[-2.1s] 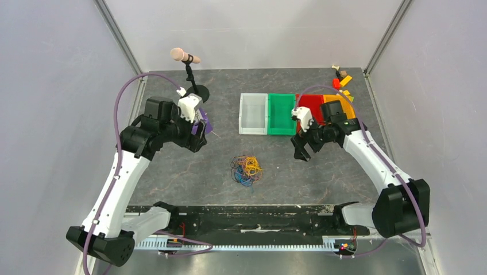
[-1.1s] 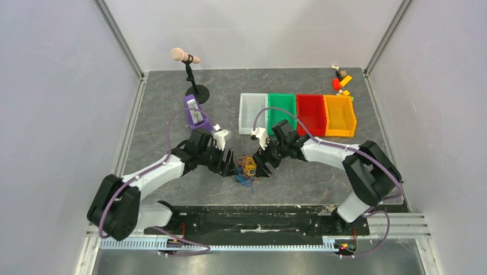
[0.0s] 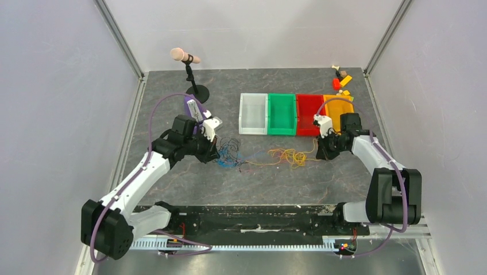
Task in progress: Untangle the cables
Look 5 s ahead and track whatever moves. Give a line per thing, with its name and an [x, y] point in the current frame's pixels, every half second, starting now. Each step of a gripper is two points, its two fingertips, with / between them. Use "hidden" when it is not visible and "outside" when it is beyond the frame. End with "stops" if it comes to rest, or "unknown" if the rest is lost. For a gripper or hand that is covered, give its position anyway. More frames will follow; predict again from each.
long yellow cable: [294, 157] [282, 157] [274, 157] [268, 151] [272, 150] [284, 155] [287, 154] [285, 148] [289, 147] [289, 143] [279, 140]
short yellow cable: [279, 158] [273, 159] [265, 161] [247, 156] [234, 156] [227, 161] [230, 161] [230, 161] [230, 161] [237, 159] [253, 157]
thin orange-yellow cable: [270, 159] [266, 161] [260, 165] [250, 159] [243, 158] [241, 162] [242, 163] [243, 162] [243, 162] [251, 159] [266, 156]
blue cable: [228, 160] [232, 169] [231, 169] [230, 168] [230, 168] [228, 168] [229, 169] [230, 168] [230, 168] [235, 168] [249, 168]
black cable: [230, 150] [232, 157] [232, 159] [230, 158] [228, 157] [227, 156] [227, 156] [228, 157] [228, 157] [233, 157] [246, 156]
thin red cable: [256, 163] [253, 163] [248, 165] [245, 162] [241, 161] [239, 164] [239, 165] [240, 165] [240, 165] [248, 163] [260, 161]
robot's left gripper: [219, 156]/[219, 156] [221, 155]/[229, 166] [261, 154]/[270, 164] [232, 151]/[232, 151] [214, 157]/[214, 157] [198, 166]/[198, 166] [198, 156]/[204, 166] [252, 136]/[259, 150] [269, 154]/[272, 157] [284, 132]/[284, 132] [280, 132]/[280, 132]
robot's right gripper: [316, 157]/[316, 157] [299, 160]/[299, 160] [284, 159]/[284, 159] [311, 150]/[311, 149] [335, 155]/[335, 154] [353, 162]/[353, 161] [343, 152]/[343, 152] [316, 145]/[316, 145] [315, 149]/[315, 149] [299, 147]/[299, 147] [282, 142]/[285, 133]

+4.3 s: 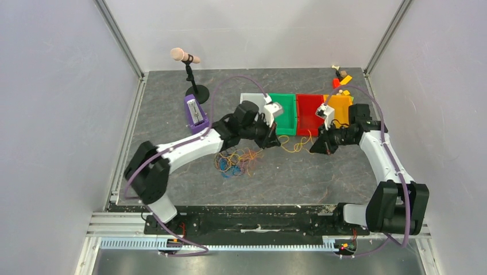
long yellow cable: [292, 144] [282, 141] [275, 137] [274, 132] [278, 119] [296, 101] [325, 99] [338, 111] stops
short yellow cable: [232, 160] [248, 157] [257, 156] [256, 158] stops
thin orange-yellow cable: [247, 160] [261, 157] [270, 156] stops
blue cable: [230, 168] [244, 168] [253, 168] stops
black cable: [228, 157] [242, 156] [250, 156] stops
thin red cable: [244, 163] [256, 162] [264, 160] stops
robot's left gripper: [281, 144]/[281, 144] [281, 132]/[281, 132] [282, 130]/[282, 130] [254, 123]/[261, 128] [259, 139]/[267, 149] [254, 154]/[258, 157] [242, 148]/[251, 157] [237, 145]/[248, 156] [236, 144]/[247, 154] [235, 144]/[246, 154] [226, 151]/[237, 158]
robot's right gripper: [309, 150]/[309, 150] [287, 138]/[288, 134] [275, 138]/[280, 128] [275, 128]/[275, 128] [274, 125]/[274, 124] [299, 85]/[299, 85] [331, 91]/[331, 90] [342, 105]/[343, 105] [340, 118]/[344, 116] [343, 107]/[355, 102] [286, 134]/[293, 125]

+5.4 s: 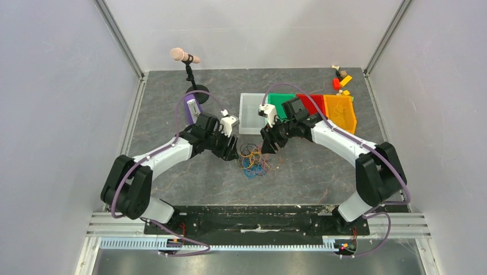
short yellow cable: [250, 159] [250, 159] [250, 159] [251, 159] [251, 160] [251, 160] [250, 156] [242, 137] [228, 106] [240, 101] [243, 121]
thin orange-yellow cable: [267, 158] [267, 158] [267, 159] [266, 160] [266, 160] [266, 160] [266, 160] [268, 159] [272, 158] [278, 159] [279, 160]
robot's left gripper: [230, 151]/[238, 157] [239, 150]/[241, 152] [239, 144]/[239, 144] [234, 149]/[241, 157] [242, 147]/[245, 154] [246, 149]/[247, 153] [247, 155]/[247, 155] [235, 127]/[235, 127] [219, 83]/[219, 83] [224, 78]/[224, 78] [238, 109]/[238, 109]
robot's right gripper: [262, 152]/[267, 143] [261, 154]/[268, 146] [263, 162]/[269, 156] [263, 159]/[268, 155] [263, 160]/[268, 156] [263, 161]/[268, 156] [263, 161]/[268, 156] [264, 159]/[270, 154] [267, 161]/[274, 154] [267, 156]/[277, 144] [269, 143]/[280, 126]

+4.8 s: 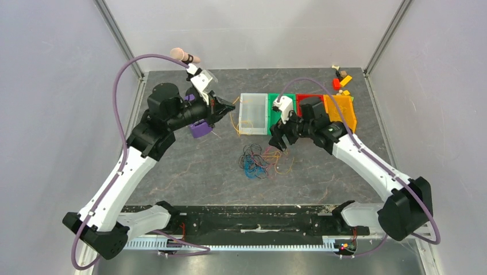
short yellow cable: [239, 120] [253, 122] [264, 125] [309, 106] [338, 108] [341, 114] stops
thin orange-yellow cable: [279, 160] [279, 160] [279, 160] [279, 160] [279, 160] [279, 160] [279, 160] [277, 160] [276, 159] [274, 159] [279, 129]
robot's left gripper: [235, 106]/[235, 106] [248, 110]/[248, 110] [254, 111]/[254, 111] [247, 106]/[257, 110] [246, 107]/[257, 111] [244, 113]/[255, 116] [238, 128]/[249, 132] [242, 146]/[251, 147] [243, 147]/[252, 147] [247, 158]/[258, 157] [245, 164]/[245, 164]
robot's right gripper: [269, 143]/[280, 129] [257, 135]/[264, 116] [252, 124]/[252, 124] [318, 93]/[319, 92] [332, 98]/[332, 98] [337, 113]/[341, 113] [335, 108]/[351, 101] [290, 171]/[293, 165] [276, 175]/[278, 168] [278, 174]/[278, 174] [293, 107]/[293, 107]

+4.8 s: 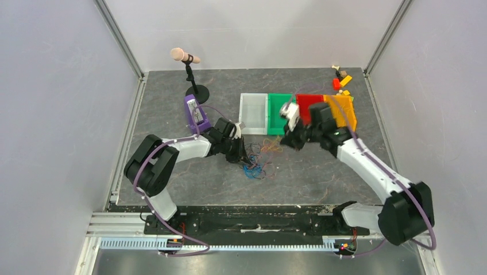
thin orange-yellow cable: [272, 144] [292, 96] [319, 67] [338, 65] [364, 65] [371, 80] [334, 105] [322, 139] [327, 158] [330, 166] [331, 166]
blue cable: [252, 169] [240, 169] [234, 169] [228, 171] [224, 170] [221, 168] [216, 164] [215, 167] stops
black cable: [251, 157] [238, 157] [232, 157] [228, 158] [225, 158] [221, 156] [219, 153] [224, 162] [226, 166] stops
thin red cable: [265, 161] [254, 152] [256, 149] [258, 147] [263, 147] [265, 149] [261, 152] [261, 158] [261, 161] stops
robot's left gripper: [250, 163]/[250, 163] [235, 166]/[235, 166] [229, 167]/[229, 167] [223, 169]/[223, 169] [220, 169]/[220, 169] [217, 168]/[217, 168] [214, 156]/[214, 156] [207, 161]/[207, 161] [231, 145]/[234, 160] [262, 152]/[266, 165] [264, 149]/[267, 163]
robot's right gripper: [280, 143]/[280, 143] [321, 67]/[322, 66] [367, 28]/[367, 28] [393, 16]/[393, 16] [434, 10]/[435, 10] outside [362, 66]/[362, 66] [342, 132]/[343, 132] [323, 157]/[332, 142] [316, 158]/[320, 140] [318, 155]/[318, 149]

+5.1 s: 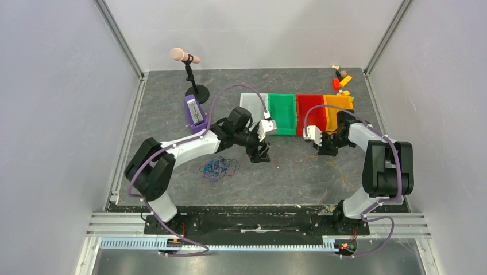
thin orange-yellow cable: [331, 166] [331, 166] [334, 158] [340, 140] [345, 124] [345, 109] [341, 114] stops
thin red cable: [261, 162] [261, 162] [256, 160] [238, 163] [233, 164] stops
robot's left gripper: [267, 147]/[270, 160] [278, 144]/[283, 154] [292, 153]/[296, 159] [258, 158]/[258, 158] [243, 162]/[243, 162] [242, 164]/[242, 164] [241, 163]/[241, 163] [240, 162]/[240, 162] [239, 158]/[244, 163] [207, 157]/[213, 170] [217, 171]/[217, 172]
robot's right gripper: [318, 153]/[318, 153] [318, 151]/[318, 151] [317, 149]/[317, 149] [342, 122]/[343, 122] [356, 102]/[356, 102] [367, 68]/[367, 68] [348, 97]/[349, 96] [334, 120]/[334, 120] [334, 110]/[344, 104] [327, 107]/[343, 96] [278, 146]/[285, 133]

